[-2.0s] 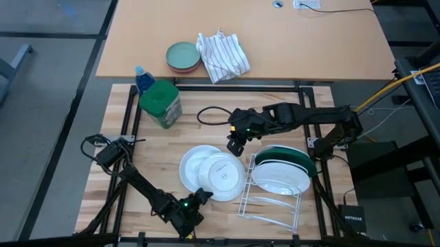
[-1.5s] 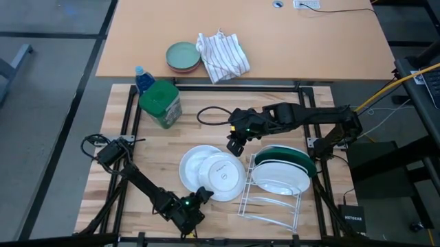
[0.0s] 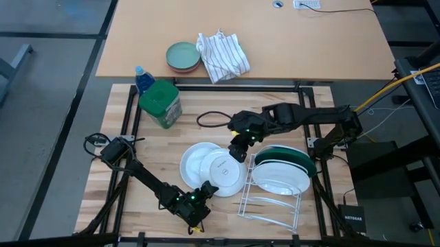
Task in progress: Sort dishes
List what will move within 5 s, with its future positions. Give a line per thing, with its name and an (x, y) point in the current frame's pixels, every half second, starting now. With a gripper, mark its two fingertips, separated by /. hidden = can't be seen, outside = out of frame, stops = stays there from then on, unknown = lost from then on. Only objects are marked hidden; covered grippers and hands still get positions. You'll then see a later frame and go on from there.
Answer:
blue and white plate: (223, 173) (223, 173) (223, 173) (223, 173) (223, 173) (223, 176) (222, 180) (220, 185) (220, 187) (220, 186) (224, 187)
white plate: (204, 166) (204, 166) (204, 166) (204, 166) (204, 166) (201, 165) (197, 163) (194, 163) (191, 163) stops
robot's left gripper: (218, 188)/(215, 191) (218, 188)/(215, 191) (218, 188)/(215, 191) (218, 188)/(215, 191) (218, 188)/(215, 191) (218, 185)/(215, 188) (216, 177)/(214, 179) (215, 180)/(214, 180) (212, 184)/(212, 184) stops
robot's right gripper: (229, 148)/(231, 143) (222, 144)/(225, 141) (220, 137)/(225, 135) (224, 145)/(228, 142) (225, 151)/(229, 148) (226, 158)/(229, 154) (225, 163)/(228, 159) (225, 162)/(228, 158) (215, 156)/(218, 153) (202, 145)/(205, 140) (221, 138)/(224, 132)

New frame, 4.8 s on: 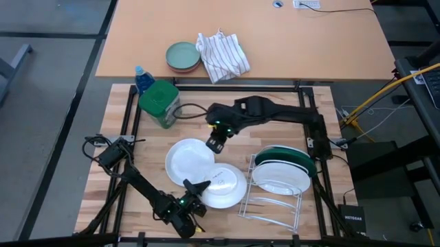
blue and white plate: (222, 185) (226, 189) (223, 198) (242, 202) (255, 202) (261, 204) (268, 206) (274, 210) (271, 210) stops
robot's left gripper: (211, 182)/(211, 182) (214, 185)/(215, 186) (211, 191)/(212, 193) (229, 200)/(229, 201) (244, 193)/(244, 195) (247, 197)/(247, 199) (255, 199)/(255, 200) (260, 202)/(260, 203) (258, 201)/(258, 203) (256, 199)/(256, 201) (256, 196)/(256, 199)
robot's right gripper: (212, 139)/(215, 134) (239, 138)/(242, 132) (258, 153)/(261, 146) (268, 167)/(271, 159) (261, 162)/(264, 154) (255, 151)/(258, 143) (239, 152)/(241, 144) (224, 163)/(222, 155) (246, 150)/(245, 143) (255, 151)/(254, 145) (254, 154)/(253, 148)

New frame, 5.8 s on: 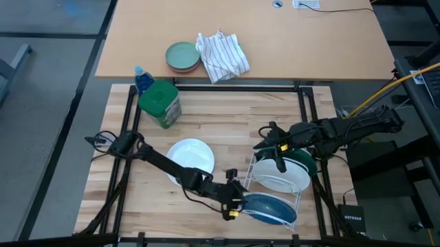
robot's left gripper: (248, 192)/(248, 201) (221, 181)/(220, 190) (172, 167)/(172, 175) (161, 156)/(163, 164) (165, 158)/(168, 163) (166, 157)/(171, 160) (168, 156)/(173, 157) (169, 154)/(173, 155) (171, 154)/(172, 154) (179, 150)/(179, 150) (182, 150)/(182, 150)
robot's right gripper: (254, 154)/(254, 149) (255, 155)/(254, 149) (255, 155)/(254, 149) (255, 156)/(254, 151) (255, 156)/(254, 151) (255, 156)/(254, 150) (251, 155)/(250, 150) (237, 159)/(237, 154) (230, 156)/(229, 151) (230, 151)/(229, 147) (225, 159)/(224, 154)

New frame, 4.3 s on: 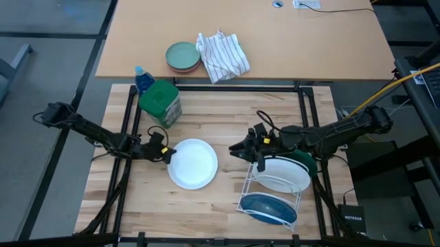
white plate: (192, 164) (195, 167) (196, 168) (196, 168) (196, 168) (196, 169) (195, 169) (194, 169) (194, 169) (196, 166) (212, 170)
robot's left gripper: (176, 151)/(176, 151) (181, 150)/(181, 150) (183, 149)/(183, 149) (184, 149)/(184, 149) (185, 150)/(185, 150) (185, 150)/(185, 150) (185, 150)/(185, 150) (185, 149)/(185, 151) (180, 141)/(181, 147) (169, 131)/(169, 138) (166, 131)/(166, 137)
robot's right gripper: (230, 153)/(229, 148) (229, 154)/(228, 150) (214, 160)/(215, 155) (206, 153)/(209, 148) (208, 149)/(211, 145) (208, 154)/(211, 150) (206, 162)/(208, 158) (206, 160)/(207, 159) (204, 157)/(205, 155) (206, 151)/(207, 149) (222, 151)/(222, 149)

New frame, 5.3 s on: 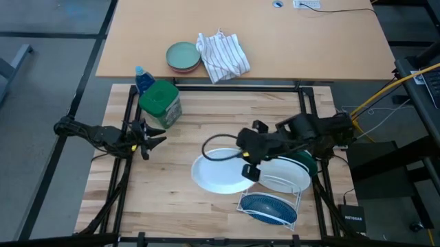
blue and white plate: (268, 209) (268, 209) (268, 209) (268, 209) (268, 209) (269, 208) (270, 207) (274, 206) (284, 207) stops
white plate: (225, 171) (236, 181) (241, 179) (252, 166) (267, 165) (267, 164) (264, 161) (265, 165) (274, 179) stops
white wire dish rack: (274, 187) (274, 187) (274, 187) (274, 187) (274, 187) (275, 187) (276, 185) (277, 182) (282, 182) stops
robot's right gripper: (237, 154)/(237, 152) (249, 165)/(250, 163) (251, 163)/(252, 160) (266, 149)/(266, 146) (281, 152)/(282, 150) (279, 148)/(280, 146) (278, 149)/(279, 146) (279, 152)/(280, 150) (280, 164)/(280, 163) (275, 170)/(275, 169) (275, 168)/(276, 167)

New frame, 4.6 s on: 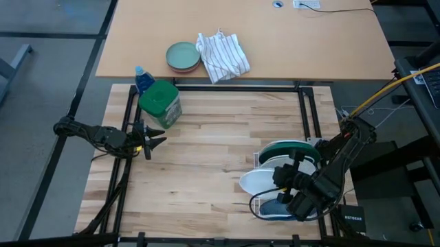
white plate: (272, 184) (273, 181) (273, 181) (279, 187) (282, 190) stops
robot's right gripper: (275, 171)/(275, 170) (275, 168)/(275, 167) (275, 168)/(276, 167) (282, 174)/(283, 172) (285, 181)/(285, 179) (285, 182)/(286, 178) (287, 189)/(288, 181) (287, 173)/(288, 164) (301, 116)/(304, 109) (289, 136)/(290, 130) (284, 145)/(283, 136)

